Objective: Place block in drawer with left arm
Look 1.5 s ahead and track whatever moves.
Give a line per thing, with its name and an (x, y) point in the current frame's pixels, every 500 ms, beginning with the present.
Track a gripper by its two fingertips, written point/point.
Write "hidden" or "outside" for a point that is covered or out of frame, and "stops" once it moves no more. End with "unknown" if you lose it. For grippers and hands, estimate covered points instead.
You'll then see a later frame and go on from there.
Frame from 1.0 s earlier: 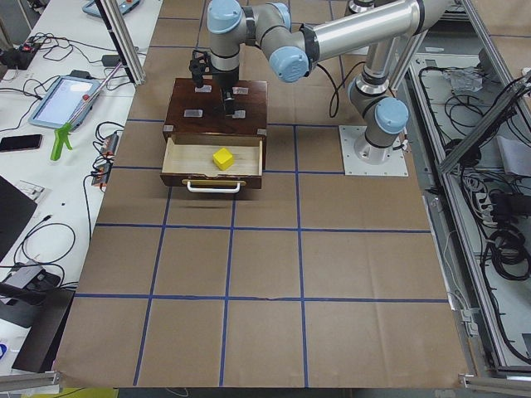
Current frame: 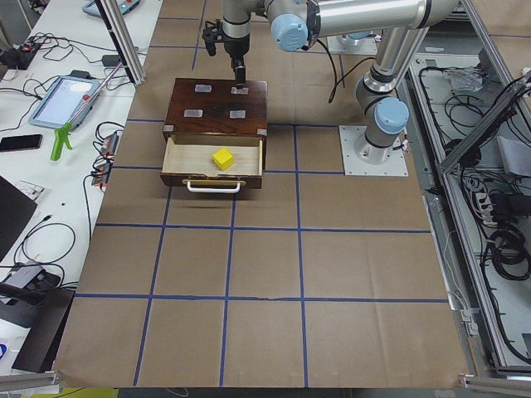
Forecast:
black robot gripper: (241, 88)/(241, 79) (249, 76)/(249, 67) (253, 71)/(253, 62) (256, 68)/(256, 59)

